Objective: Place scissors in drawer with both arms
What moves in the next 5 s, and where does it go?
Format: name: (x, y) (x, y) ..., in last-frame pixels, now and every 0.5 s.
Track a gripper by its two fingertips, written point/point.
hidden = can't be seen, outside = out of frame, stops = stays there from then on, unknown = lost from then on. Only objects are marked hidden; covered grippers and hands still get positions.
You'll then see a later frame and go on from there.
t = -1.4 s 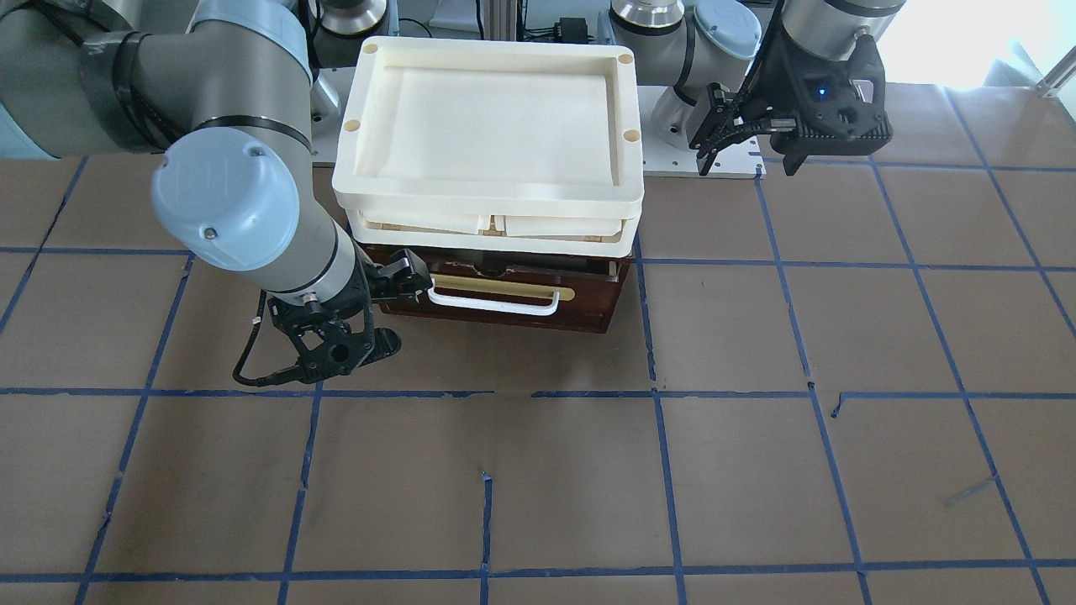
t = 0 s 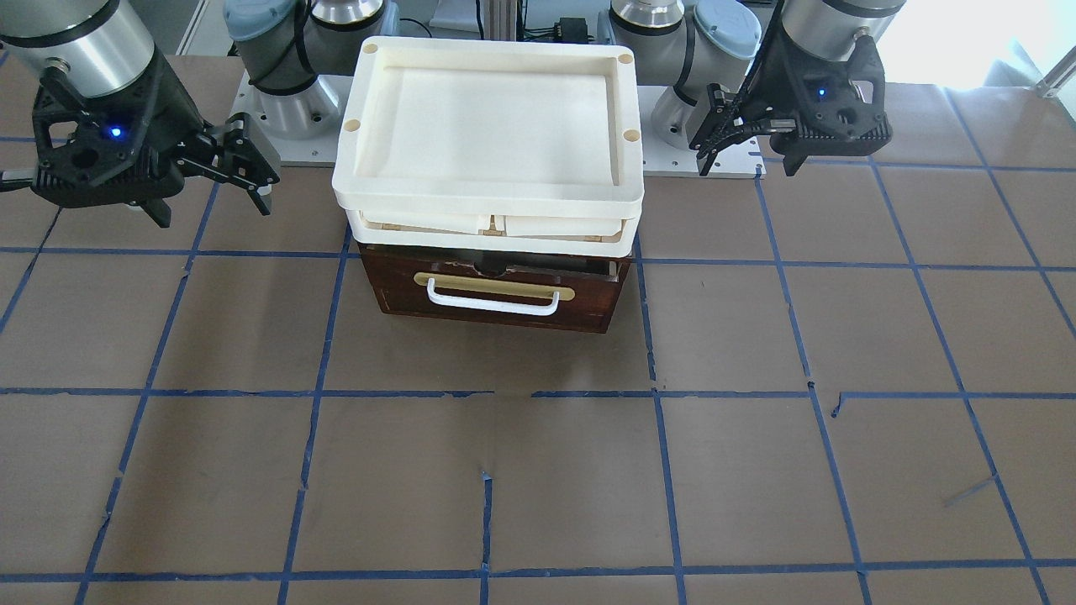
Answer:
robot's right gripper: (262, 207)/(167, 218) (261, 204)/(166, 214) (262, 204)/(167, 214) (262, 203)/(167, 213) (263, 203)/(168, 213) (263, 203)/(168, 213) (263, 203)/(168, 213) (263, 204)/(168, 214) (263, 203)/(169, 214) (268, 217)/(174, 228) (327, 301)/(240, 312)

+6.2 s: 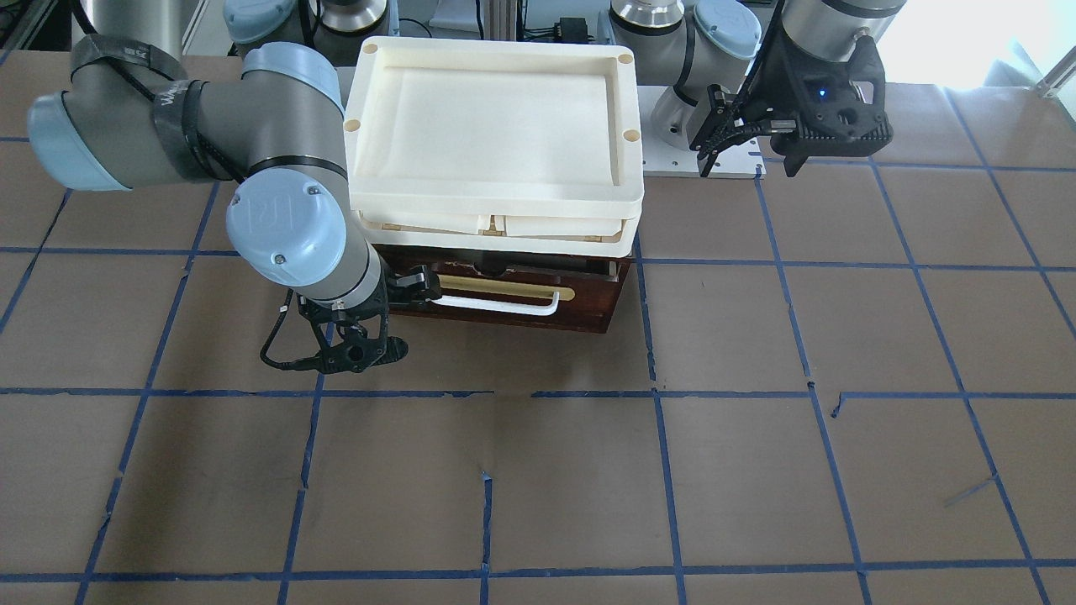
robot's right gripper: (418, 302)/(349, 314) (421, 285)/(353, 297) (419, 274)/(351, 285) (421, 272)/(353, 283) (423, 268)/(355, 278) (423, 263)/(355, 273) (422, 262)/(355, 271) (422, 263)/(354, 273) (413, 274)/(341, 284) (335, 280)/(249, 285) (281, 219)/(182, 219)

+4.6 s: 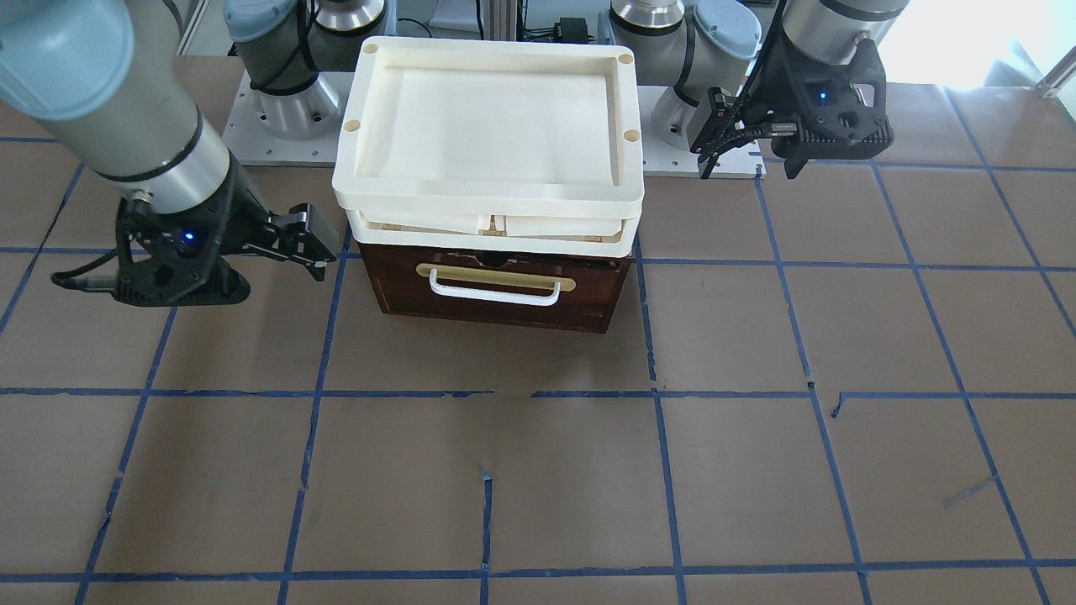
robot's right gripper: (317, 271)/(227, 274) (280, 211)/(181, 211) (280, 211)/(182, 210) (281, 208)/(183, 208) (282, 209)/(184, 209) (292, 221)/(199, 221) (295, 213)/(203, 213) (292, 205)/(198, 205) stops

